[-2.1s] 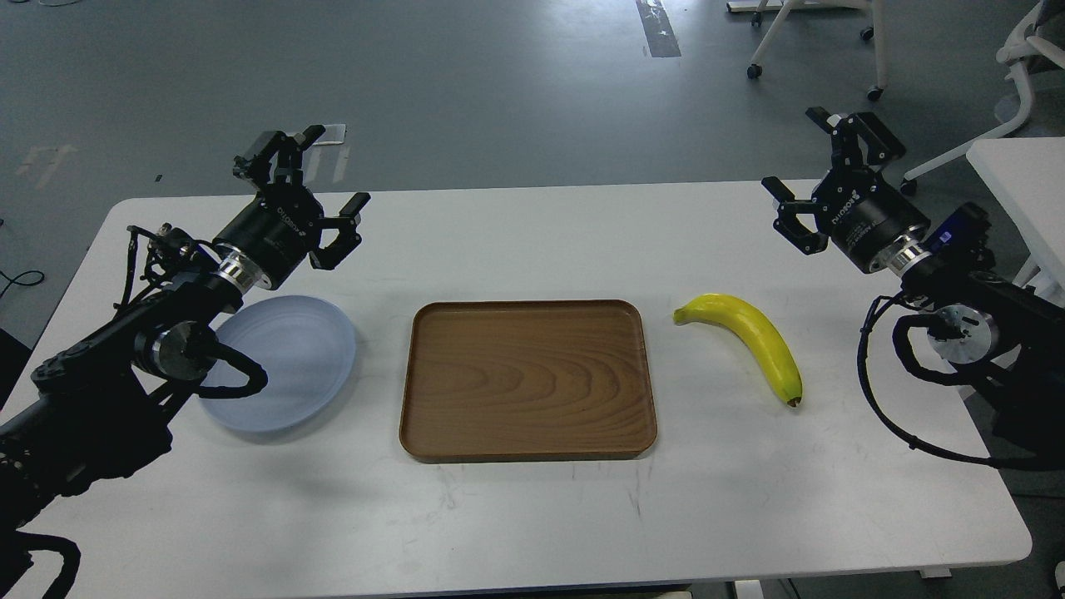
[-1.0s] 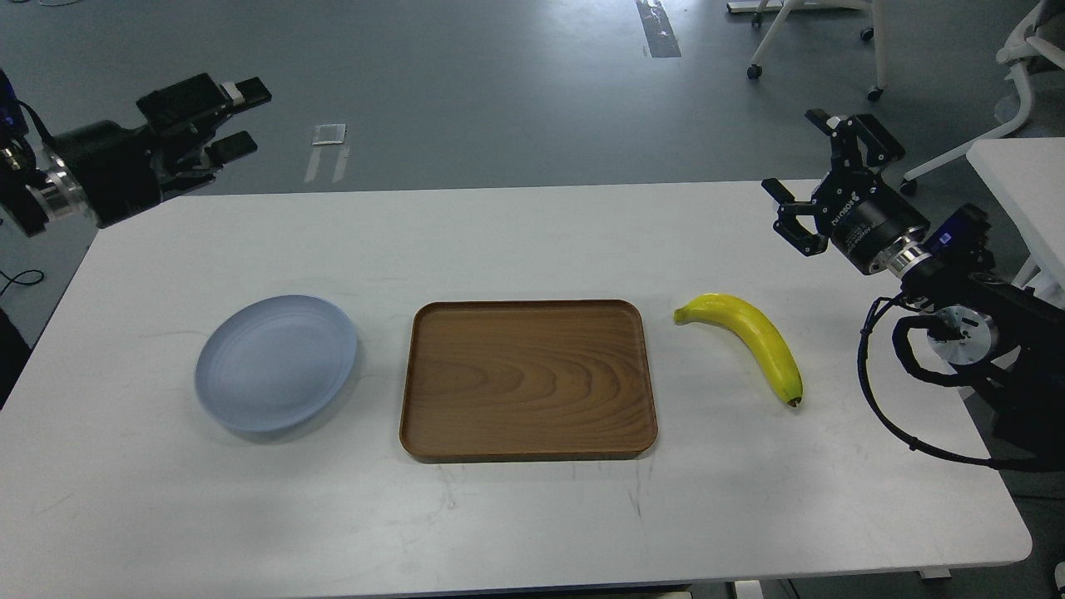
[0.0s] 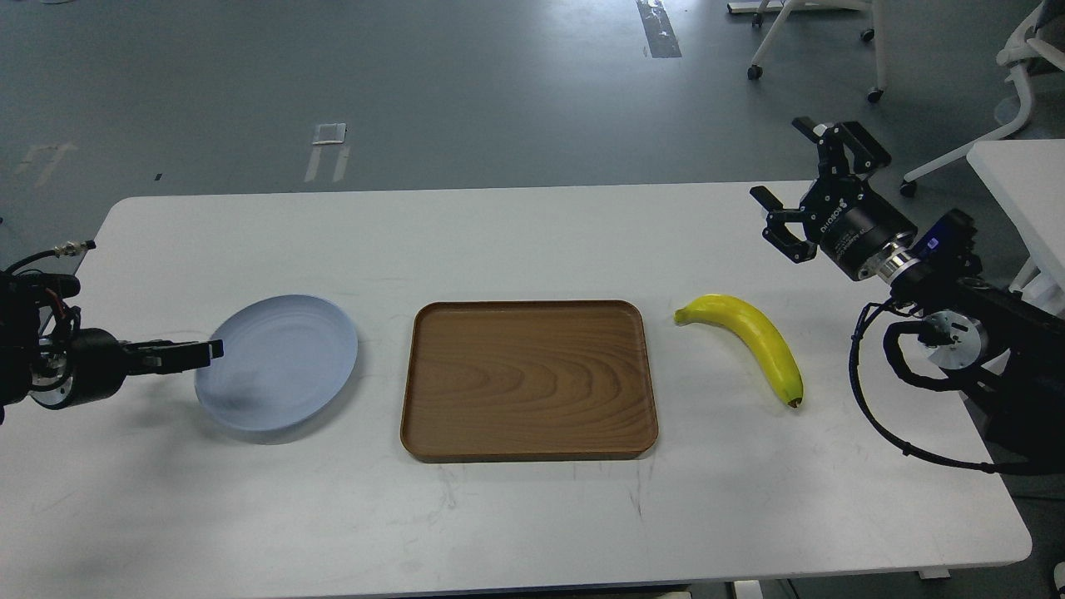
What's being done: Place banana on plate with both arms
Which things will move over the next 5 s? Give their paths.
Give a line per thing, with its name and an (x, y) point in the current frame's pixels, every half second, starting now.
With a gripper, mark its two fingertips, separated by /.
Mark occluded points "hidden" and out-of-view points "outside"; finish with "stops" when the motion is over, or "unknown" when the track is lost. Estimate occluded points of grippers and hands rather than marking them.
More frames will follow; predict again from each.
light blue plate: (276, 363) (276, 363) (278, 362) (302, 350) (399, 300) (473, 327) (506, 360) (512, 371) stops
robot's left gripper: (232, 330)/(179, 331) (227, 354)/(190, 355) (224, 350)/(224, 350) (234, 322)/(234, 322) (324, 237)/(324, 237) (458, 284)/(458, 284) (482, 311)/(482, 311) (487, 324)/(452, 306) (511, 241)/(466, 233) (396, 18)/(403, 88) (373, 31)/(388, 102)
robot's right gripper: (824, 126)/(780, 189) (825, 126)/(781, 190) (824, 127)/(780, 190) (824, 127)/(780, 190) (824, 128)/(781, 191) (824, 128)/(781, 191) (827, 126)/(783, 189) (825, 128)/(781, 191) (851, 97)/(806, 164) (730, 194)/(767, 221) (769, 312)/(823, 298)

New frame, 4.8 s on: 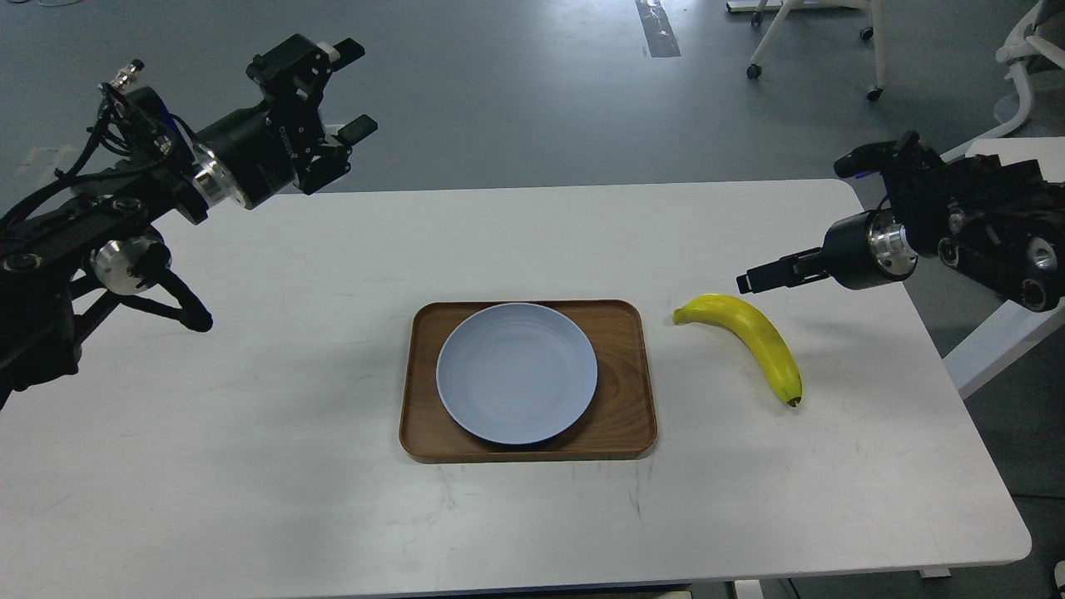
yellow banana: (752, 338) (752, 338) (751, 339) (743, 316) (672, 291) (577, 315) (554, 334) (546, 329) (549, 337) (543, 345) (538, 352)
robot's right gripper: (763, 289)/(817, 280) (766, 334)/(819, 316) (738, 346)/(779, 330) (757, 342)/(763, 339) (723, 275)/(730, 272) (586, 313)/(593, 310) (567, 334)/(578, 329) (561, 329)/(573, 325) (563, 336)/(579, 332) (557, 341)/(580, 337) (549, 342)/(592, 336)

